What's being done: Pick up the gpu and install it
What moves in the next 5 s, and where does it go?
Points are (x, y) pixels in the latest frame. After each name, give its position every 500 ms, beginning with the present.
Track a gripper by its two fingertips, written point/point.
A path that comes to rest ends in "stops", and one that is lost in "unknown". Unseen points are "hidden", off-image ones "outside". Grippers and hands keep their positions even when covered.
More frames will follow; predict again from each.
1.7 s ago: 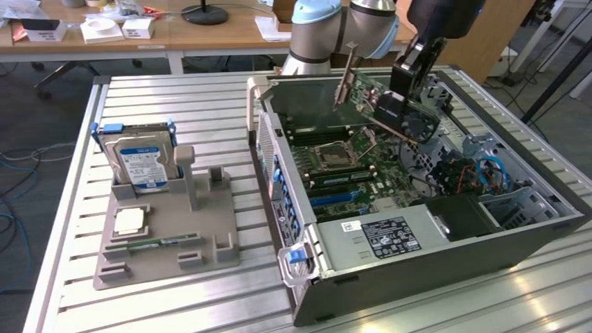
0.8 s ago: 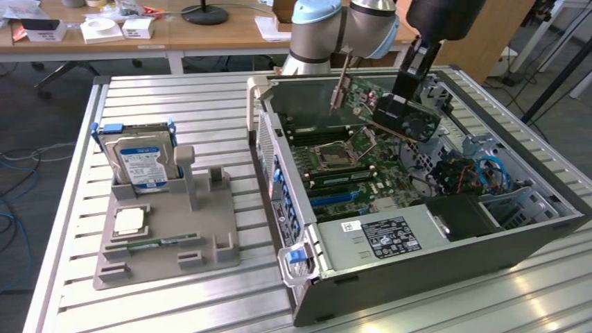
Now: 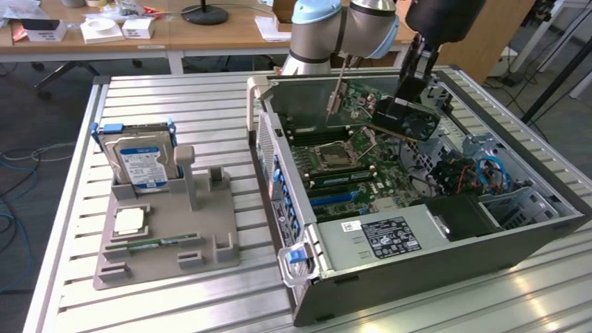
green graphics card: (384, 108) (383, 110) (382, 111) (381, 113) (380, 115) (379, 117) (379, 119) (378, 121) (376, 123) (374, 125) (372, 127)
gripper: (395, 108)/(394, 114) (394, 109)/(394, 115) (393, 110)/(394, 116) (392, 111)/(394, 118) (391, 112)/(394, 119) (391, 113)/(394, 120) (390, 114)/(394, 121) (389, 115)/(394, 122) (389, 116)/(394, 122) (387, 118)/(392, 124) (384, 120)/(389, 127)

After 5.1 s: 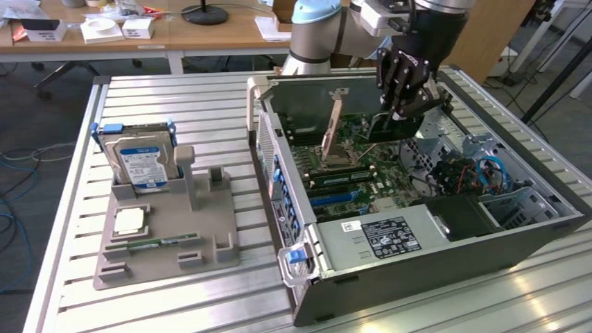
green graphics card: (372, 128) (370, 131) (369, 133) (367, 137) (365, 141) (363, 144) (362, 146) (360, 149) (358, 153) (355, 156) (354, 157)
gripper: (383, 121)/(388, 128) (381, 125)/(386, 132) (381, 126)/(386, 133) (379, 129)/(384, 136) (377, 134)/(382, 141) (376, 136)/(381, 143) (375, 139)/(380, 146) (373, 143)/(378, 150) (371, 147)/(376, 154) stops

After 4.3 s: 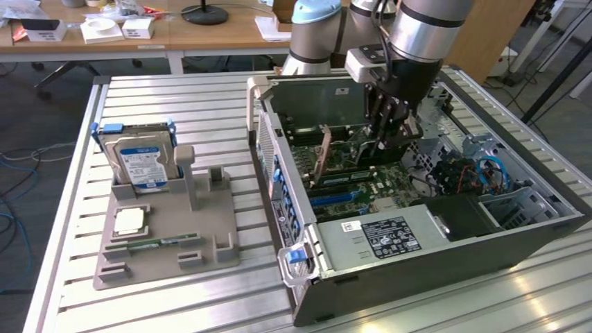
green graphics card: (356, 155) (354, 157) (353, 158) (351, 160) (349, 161) (348, 163) (347, 164) (346, 166) (344, 168) stops
gripper: (371, 148)/(375, 155) (370, 148)/(375, 155) (364, 149)/(368, 156) (363, 150)/(368, 157) (362, 154)/(366, 161) (360, 157)/(364, 164) (359, 159)/(363, 166) (358, 160)/(362, 166) (356, 161)/(360, 168) stops

